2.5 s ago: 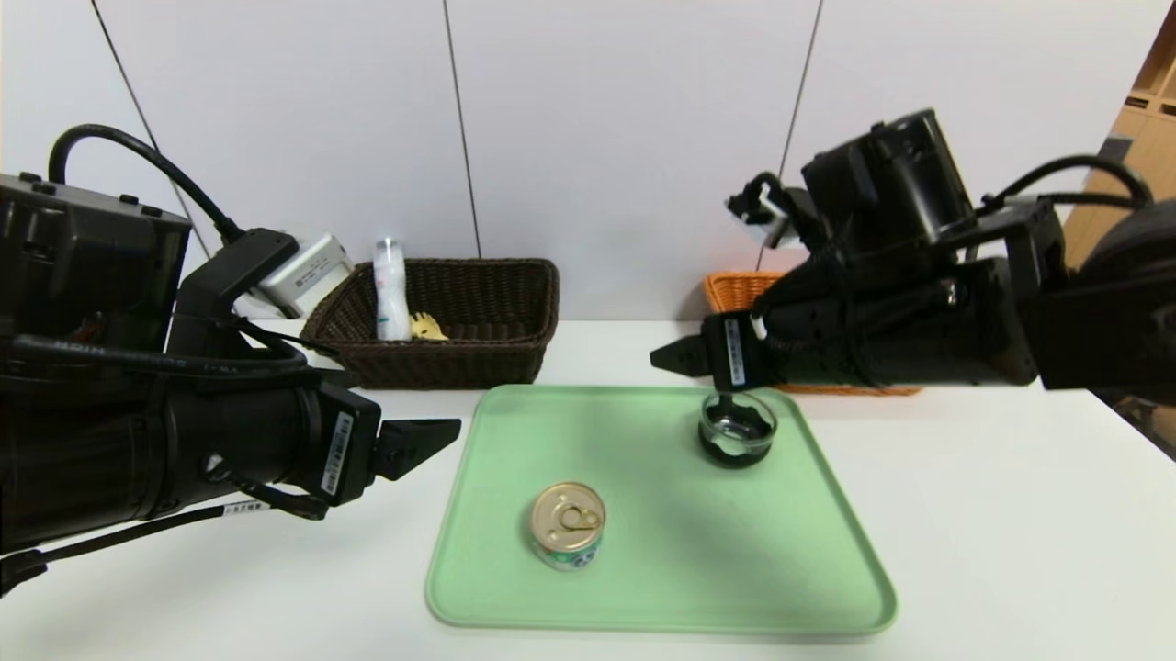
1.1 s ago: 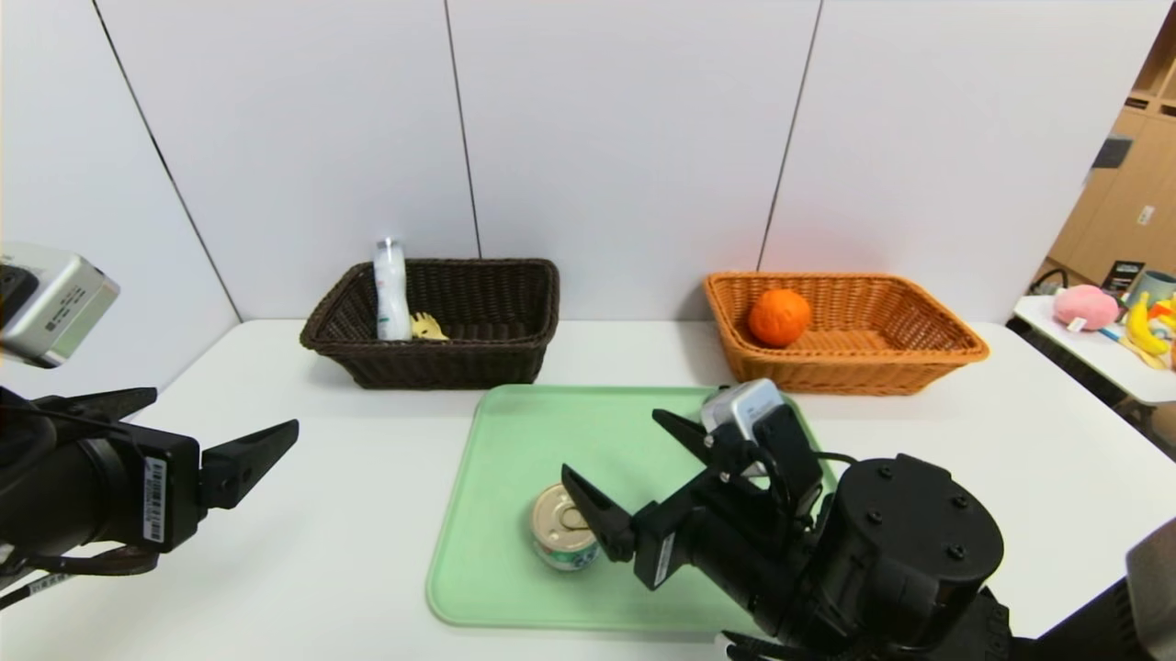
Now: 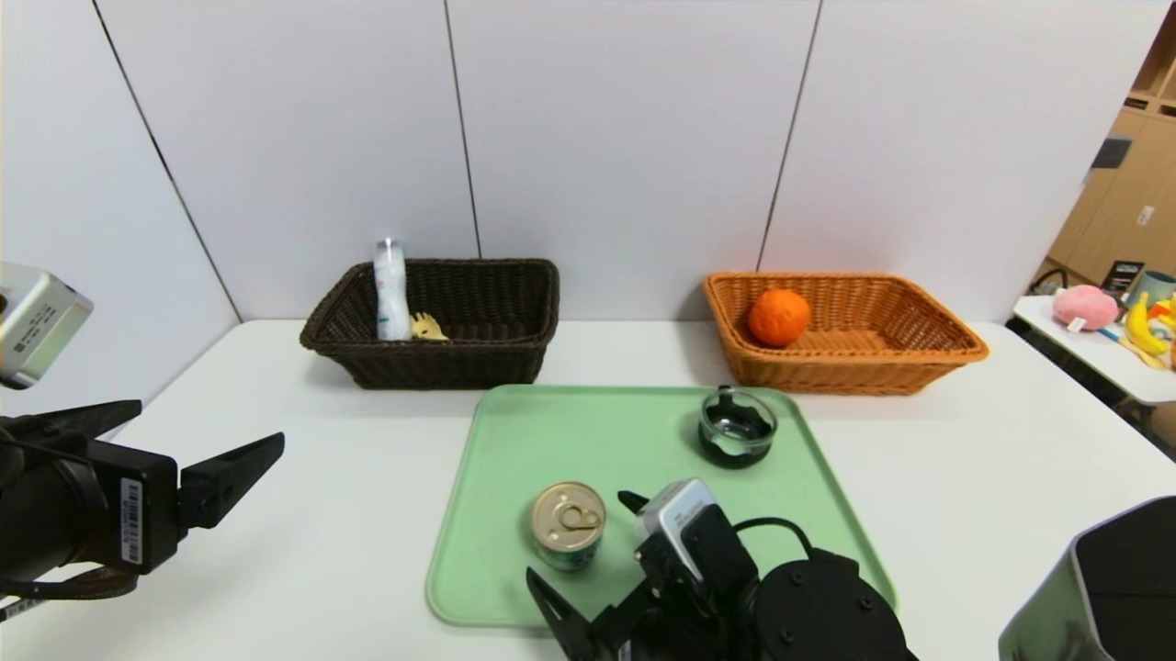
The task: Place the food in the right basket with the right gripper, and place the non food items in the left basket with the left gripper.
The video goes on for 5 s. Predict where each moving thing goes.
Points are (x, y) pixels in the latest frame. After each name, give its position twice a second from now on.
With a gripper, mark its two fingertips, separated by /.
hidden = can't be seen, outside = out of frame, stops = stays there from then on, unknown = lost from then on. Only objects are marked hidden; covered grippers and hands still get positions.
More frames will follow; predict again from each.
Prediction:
small pull-tab food can: (568, 525) (568, 525) (568, 525) (568, 525) (568, 525) (568, 525) (568, 521) (573, 439) (687, 261) (822, 235) (862, 272)
robot's left gripper: (141, 410)/(277, 438) (138, 411)/(274, 438) (138, 408)/(274, 436) (138, 411)/(274, 438) (138, 413)/(274, 441) (133, 419)/(269, 448) (131, 422)/(267, 451) stops
robot's right gripper: (537, 576)/(625, 503) (528, 563)/(614, 496) (537, 551)/(619, 491) (528, 543)/(610, 486) (523, 540)/(604, 484) (525, 539)/(600, 487) (540, 530)/(587, 498) (529, 444)/(579, 418) (660, 230)/(706, 223) (815, 228)/(860, 227) (861, 265)/(905, 267)

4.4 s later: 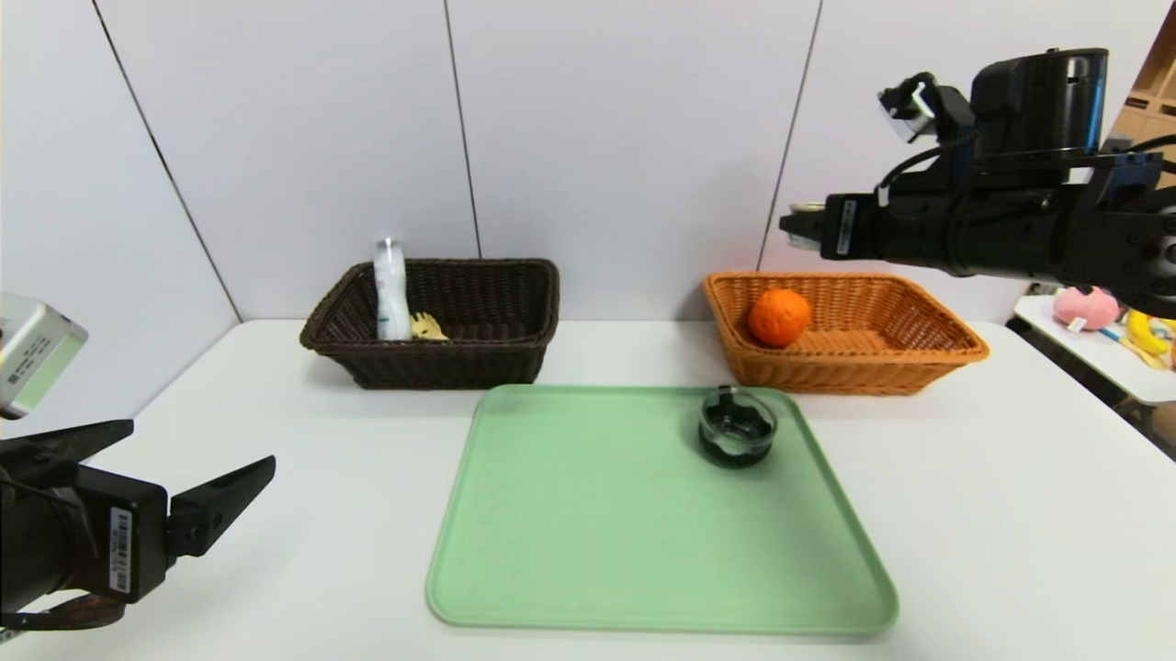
small pull-tab food can: (814, 228) (854, 264) (871, 293) (851, 308) (830, 314) stops
robot's left gripper: (133, 430)/(269, 461) (137, 427)/(272, 457) (135, 425)/(271, 455) (133, 424)/(269, 454) (130, 424)/(266, 454) (203, 350)/(323, 381) (415, 357)/(512, 406) (539, 336)/(634, 377) (635, 340)/(718, 374) (649, 357)/(727, 391) (653, 345)/(734, 381)
robot's right gripper: (795, 224)/(839, 223) (859, 255)/(903, 257) (857, 299)/(898, 301) (846, 310)/(885, 310) (835, 305)/(892, 305) (844, 246)/(914, 256) (883, 72)/(945, 136) (938, 126)/(1028, 150) (1023, 121)/(1116, 139) (1037, 205)/(1134, 220) (1043, 329)/(1146, 338)

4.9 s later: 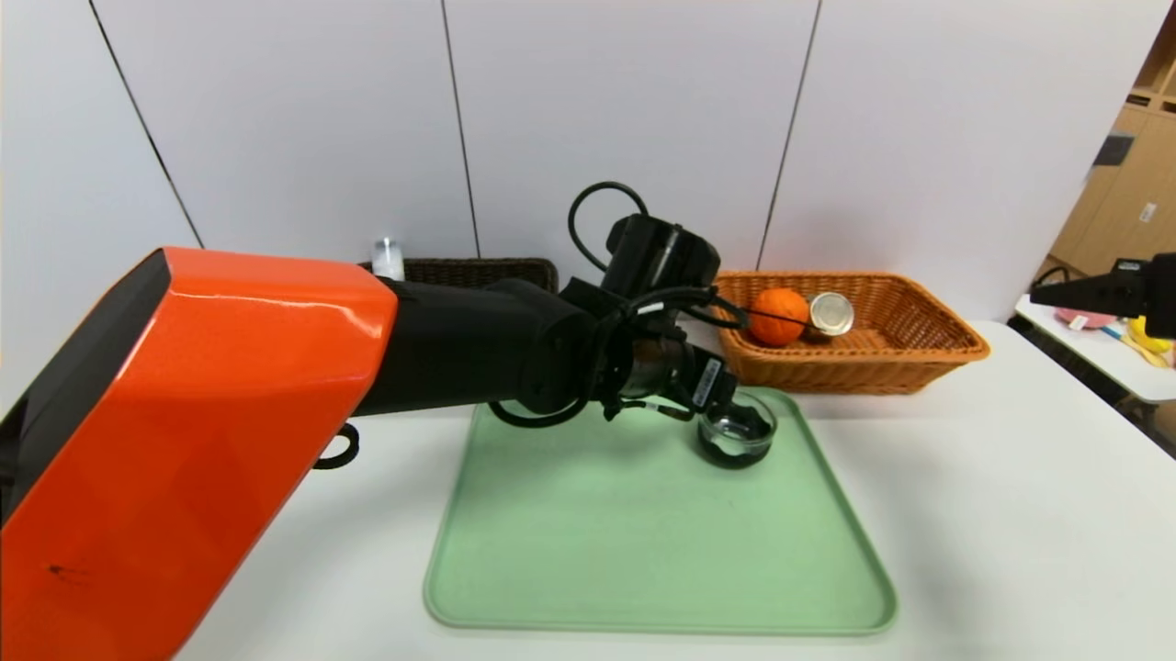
glass cup with black base: (737, 428) (737, 428) (737, 428) (737, 428) (737, 428) (737, 428) (737, 428) (734, 425) (732, 407) (712, 354) (599, 294)
robot's left gripper: (652, 345)/(733, 381) (658, 376)/(737, 418) (665, 379)/(743, 419) (669, 379)/(746, 419) (667, 379)/(742, 418) (668, 384)/(742, 423) (674, 387)/(737, 419) (703, 399)/(706, 401) (704, 385)/(708, 387) (697, 308)/(701, 309) (544, 197)/(548, 197)
robot's right gripper: (1040, 314)/(1142, 324) (1044, 355)/(1147, 363) (1032, 373)/(1133, 379) (995, 411)/(1090, 410) (993, 452)/(1088, 448) (991, 464)/(1088, 457) (991, 474)/(1088, 465) (998, 478)/(1095, 468) (1002, 482)/(1100, 472) (1009, 496)/(1108, 486) (1013, 489)/(1113, 481)

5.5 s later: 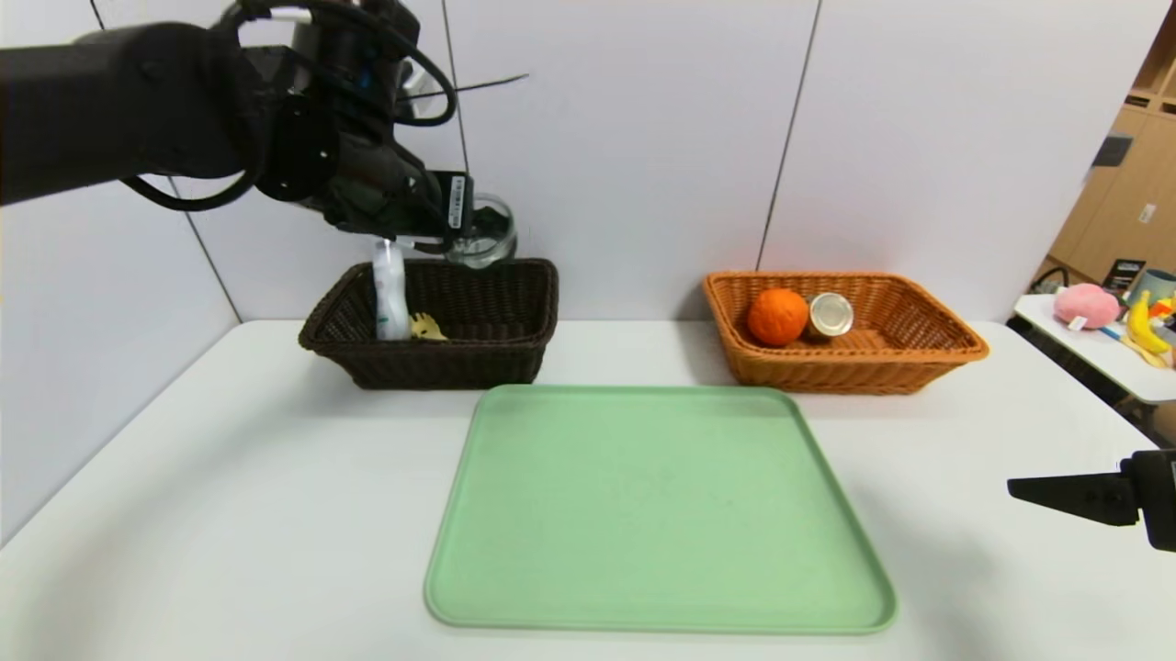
glass cup with black base: (478, 231) (475, 278) (481, 319) stops
robot's left gripper: (439, 226)/(443, 226) (445, 274)/(448, 274) (454, 315)/(458, 315) (457, 305)/(460, 306) (434, 298)/(474, 297) (325, 201)/(408, 207) outside/(24, 317) outside outside outside outside
robot's right gripper: (1017, 489)/(1118, 480) (1020, 490)/(1121, 482) (1017, 489)/(1117, 481) (1012, 493)/(1112, 483) (1015, 491)/(1117, 481) (1060, 453)/(1168, 441) outside outside outside outside outside

